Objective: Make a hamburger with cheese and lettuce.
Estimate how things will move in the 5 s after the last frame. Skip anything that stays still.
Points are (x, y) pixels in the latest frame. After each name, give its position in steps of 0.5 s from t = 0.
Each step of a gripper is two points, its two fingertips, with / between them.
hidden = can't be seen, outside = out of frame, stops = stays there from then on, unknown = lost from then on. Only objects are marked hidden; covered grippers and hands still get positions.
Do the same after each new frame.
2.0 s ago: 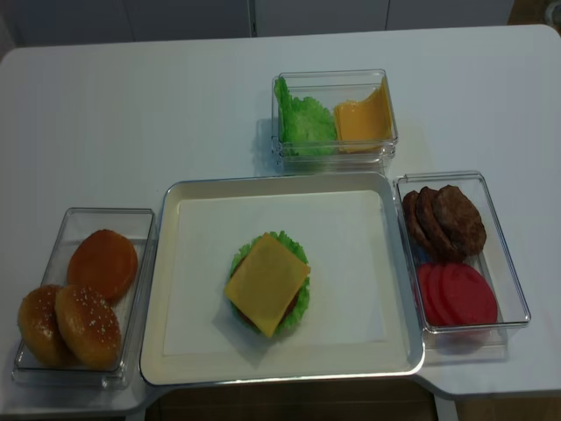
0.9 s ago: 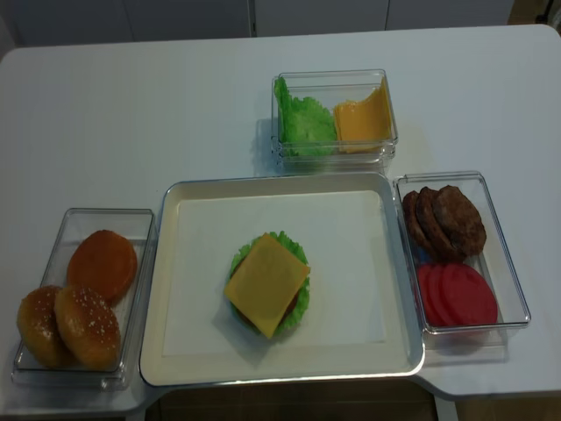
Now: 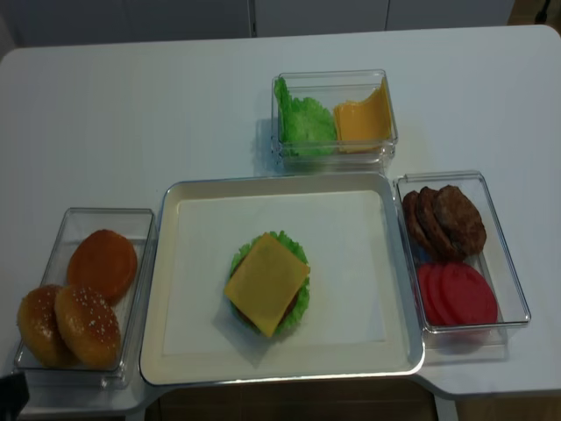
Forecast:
black robot gripper: (26, 388)/(9, 396) (85, 324)/(61, 336) (83, 305)/(58, 318) (79, 303)/(54, 318) (83, 304)/(58, 319) (87, 299)/(61, 316) (89, 301)/(62, 318) (90, 303)/(63, 319) (91, 309)/(64, 325) (89, 314)/(65, 328) (87, 312)/(66, 323)

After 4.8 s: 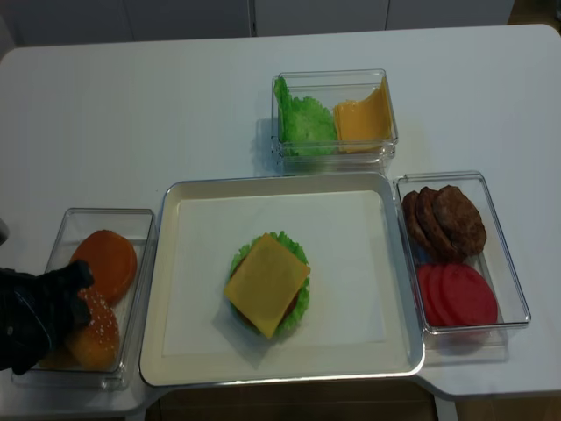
sesame top bun: (89, 327) (88, 323) (84, 310) (81, 293) (78, 267) (82, 264) (104, 244) (148, 201) (210, 196) (245, 231) (254, 245)
black robot gripper: (88, 314)/(65, 327) (87, 309)/(68, 319) (84, 295)/(66, 304) (81, 277)/(64, 286) (77, 248)/(61, 258) (81, 246)/(65, 255) (102, 227)/(86, 237) (142, 188)/(127, 199) (198, 181)/(183, 194) (231, 214)/(217, 228) (240, 225)/(226, 239)

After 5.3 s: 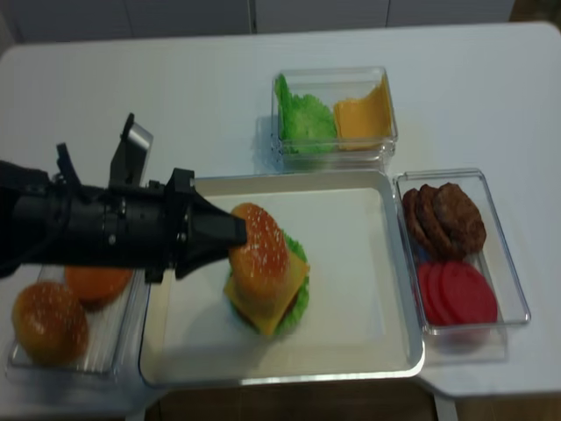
sesame top bun: (259, 253) (264, 265) (266, 264) (266, 258) (267, 256) (271, 252) (273, 251) (271, 260) (271, 258) stops
black robot gripper: (245, 232)/(231, 246) (250, 243)/(236, 257) (252, 242)/(238, 256) (253, 236)/(239, 251) (255, 234)/(241, 249) (257, 231)/(244, 245) (259, 230)/(245, 245) (257, 239)/(244, 254) (258, 236)/(244, 251) stops

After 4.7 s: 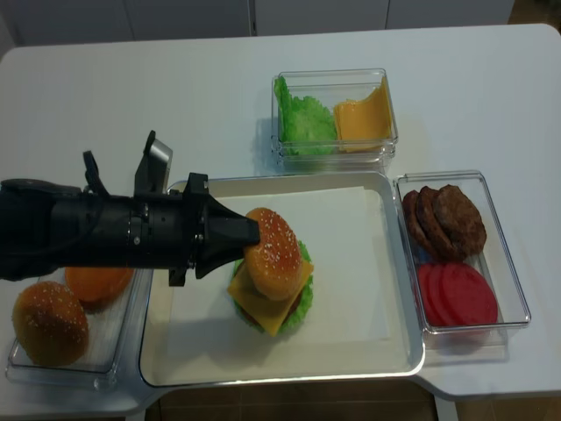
sesame top bun: (273, 254) (275, 256) (277, 257) (277, 258) (276, 260) (276, 261) (275, 262) (276, 264) (276, 267) stops
black robot gripper: (259, 232)/(245, 247) (261, 234)/(248, 249) (264, 236)/(251, 251) (263, 237)/(250, 252) (262, 240)/(249, 255) (262, 242)/(248, 257) (261, 243)/(247, 258) (259, 246)/(245, 261) (256, 252)/(244, 267) stops

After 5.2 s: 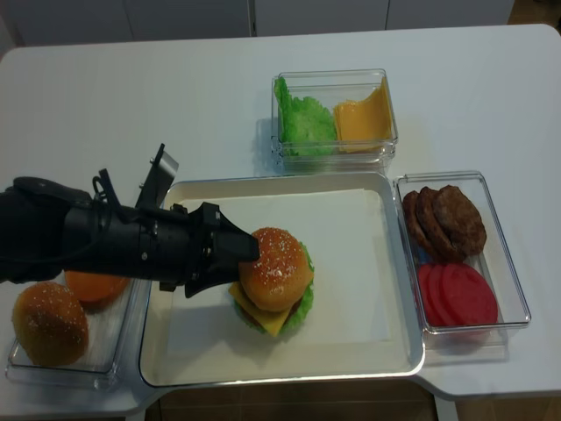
black robot gripper: (259, 248)/(240, 271) (261, 245)/(238, 273) (261, 244)/(237, 271) (254, 235)/(228, 256) (235, 224)/(211, 232) (189, 250)/(170, 257) (122, 273)/(96, 289) (87, 289)/(58, 312) outside outside outside

